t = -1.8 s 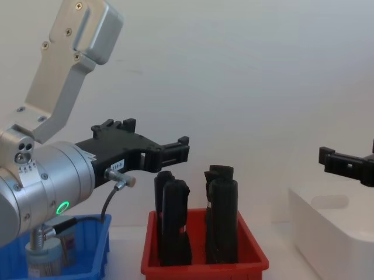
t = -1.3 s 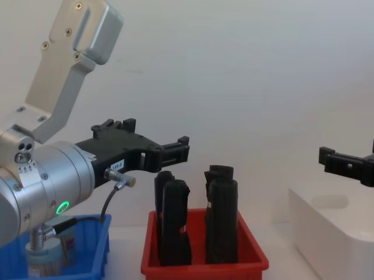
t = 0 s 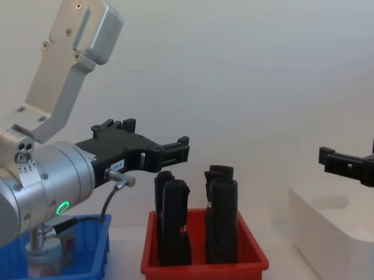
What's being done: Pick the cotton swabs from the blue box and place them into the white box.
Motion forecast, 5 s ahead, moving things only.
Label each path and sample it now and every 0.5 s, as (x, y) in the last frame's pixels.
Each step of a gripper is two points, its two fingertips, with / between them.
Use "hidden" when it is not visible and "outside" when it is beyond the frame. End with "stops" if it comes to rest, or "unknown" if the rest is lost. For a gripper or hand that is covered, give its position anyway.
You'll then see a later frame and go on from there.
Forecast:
clear cotton swab jar with blue lid: (45, 262) (45, 262) (45, 262) (45, 262) (45, 262) (45, 262) (45, 262) (47, 262) (48, 261) (54, 245) (70, 211)
left gripper: (131, 125)/(185, 144) (132, 128)/(186, 146) (117, 147)/(168, 161) (94, 168)/(144, 178) (66, 188)/(117, 195) (47, 207)/(96, 213) (36, 225)/(81, 229) (38, 232)/(76, 235) (40, 239)/(71, 241) (44, 220)/(73, 223) (57, 183)/(89, 186)

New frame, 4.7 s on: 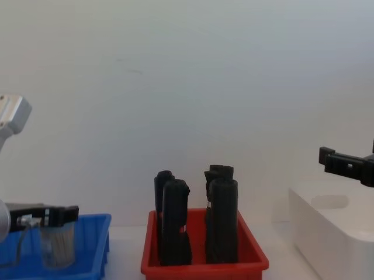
clear cotton swab jar with blue lid: (57, 237) (86, 196) (127, 167) (172, 151) (197, 143) (204, 141) (206, 140) (206, 140) (203, 140) (202, 139) (205, 138)
left gripper: (46, 211)/(75, 213) (74, 167)/(104, 171) (116, 136)/(145, 141) (162, 115)/(189, 121) (187, 105)/(214, 111) (194, 103)/(221, 107) (196, 102)/(224, 106) stops
right gripper: (324, 155)/(373, 145) (324, 155)/(373, 145) (324, 155)/(373, 145) (324, 155)/(373, 145) (321, 155)/(371, 145) (301, 157)/(352, 144) (257, 162)/(303, 144) (208, 168)/(251, 147) (184, 169)/(226, 146) (182, 165)/(222, 145) (190, 160)/(224, 145)

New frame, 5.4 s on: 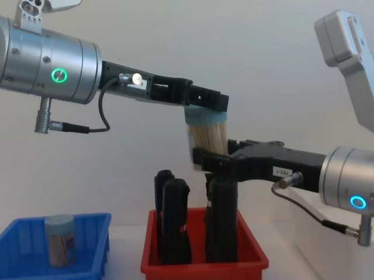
clear cotton swab jar with blue lid: (207, 136) (205, 130) (210, 120) (234, 125) (258, 131) (321, 140) (366, 145) hidden hidden hidden hidden
left gripper: (197, 99)/(224, 103) (195, 96)/(223, 99) (194, 100)/(231, 108) (193, 99)/(231, 107) (192, 98)/(231, 105) (192, 98)/(231, 105) (192, 98)/(231, 105) (192, 98)/(231, 105) (192, 98)/(231, 105) (190, 102)/(228, 109) (181, 108)/(221, 117)
right gripper: (197, 156)/(225, 146) (193, 149)/(221, 141) (195, 138)/(222, 132) (218, 143)/(247, 137) (241, 148)/(271, 142) (304, 155)/(332, 150) (348, 160)/(373, 154) outside outside outside (364, 170)/(373, 159)

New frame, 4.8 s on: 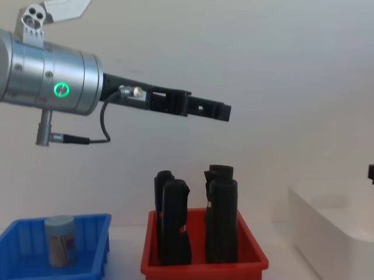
left gripper: (188, 105)/(227, 113) (170, 112)/(213, 124) (151, 119)/(200, 136) (136, 124)/(189, 144) (131, 125)/(185, 144) stops
right gripper: (372, 172)/(373, 162) (353, 166)/(373, 155) (334, 160)/(373, 149) (323, 156)/(373, 145) (323, 156)/(373, 145) (318, 157)/(370, 146) (301, 164)/(351, 152) (276, 176)/(320, 163) (251, 188)/(288, 174) (234, 203)/(269, 188) (224, 206)/(257, 193)

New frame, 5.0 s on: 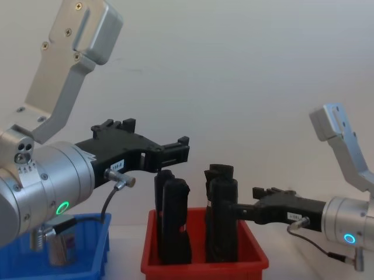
black roll of bags: (223, 221) (223, 221) (224, 220) (226, 212) (230, 184) (243, 155) (280, 147) (317, 139) hidden hidden hidden
right gripper: (224, 206)/(257, 193) (218, 202)/(244, 190) (216, 197)/(238, 187) (219, 188)/(239, 180) (227, 159)/(248, 153) (243, 131)/(266, 124) (282, 121)/(305, 116) (321, 112)/(344, 107) (330, 121)/(354, 116) (339, 131)/(365, 125) (346, 138)/(373, 131)

